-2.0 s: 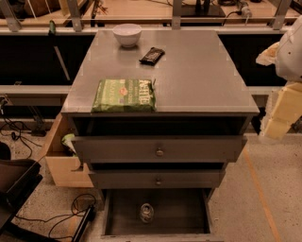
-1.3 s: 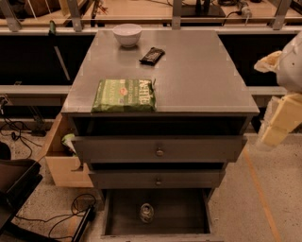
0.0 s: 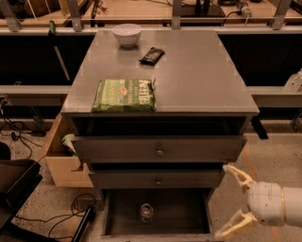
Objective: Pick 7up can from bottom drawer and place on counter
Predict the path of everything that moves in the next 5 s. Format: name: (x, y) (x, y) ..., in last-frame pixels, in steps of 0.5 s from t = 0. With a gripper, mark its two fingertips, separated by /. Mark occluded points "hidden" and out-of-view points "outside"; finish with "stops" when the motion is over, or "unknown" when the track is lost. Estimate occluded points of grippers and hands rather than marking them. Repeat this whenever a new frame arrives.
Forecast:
robot gripper: (225, 167)/(217, 235) (219, 177)/(216, 240) (207, 183)/(204, 240) (194, 188)/(188, 240) (180, 192)/(172, 240) (168, 193)/(159, 240) (156, 199)/(145, 240) (151, 205)/(141, 240) (151, 204)/(141, 240) (153, 196)/(143, 239) (151, 195)/(142, 237)

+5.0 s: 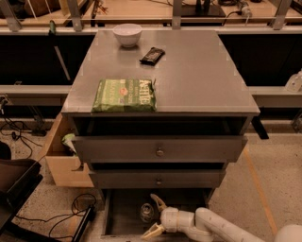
silver and green 7up can: (147, 213) (147, 213) (147, 213) (147, 213) (146, 213) (145, 214) (145, 215) (149, 217) (163, 217) (184, 205) (200, 187)
robot gripper: (151, 195)/(142, 237) (150, 192)/(141, 233) (150, 191)/(141, 231) (147, 194)/(140, 228) (142, 202)/(138, 222) (140, 204)/(137, 220) (139, 205)/(137, 217) (143, 205)/(142, 219) (157, 203)/(156, 218) (178, 188)/(177, 202) (195, 170)/(193, 181)

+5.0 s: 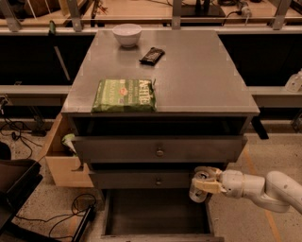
silver and green 7up can: (200, 187) (203, 188) (207, 189) (213, 179) (220, 145) (221, 101) (221, 86) (216, 72) (207, 60) (206, 58) (205, 58)
robot gripper: (195, 170)/(193, 181) (198, 169)/(196, 183) (201, 169)/(199, 185) (206, 156)/(202, 174) (212, 120)/(207, 137) (213, 73)/(206, 90) (213, 58)/(205, 74) (210, 45)/(203, 58) (204, 36)/(198, 44) (205, 35)/(198, 42) (204, 35)/(197, 42)

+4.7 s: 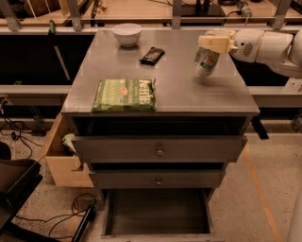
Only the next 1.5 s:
silver and green 7up can: (207, 57) (204, 58) (202, 59) (204, 65)
robot gripper: (206, 35)/(199, 41) (203, 35)/(196, 42) (200, 35)/(192, 43) (210, 33)/(193, 48)

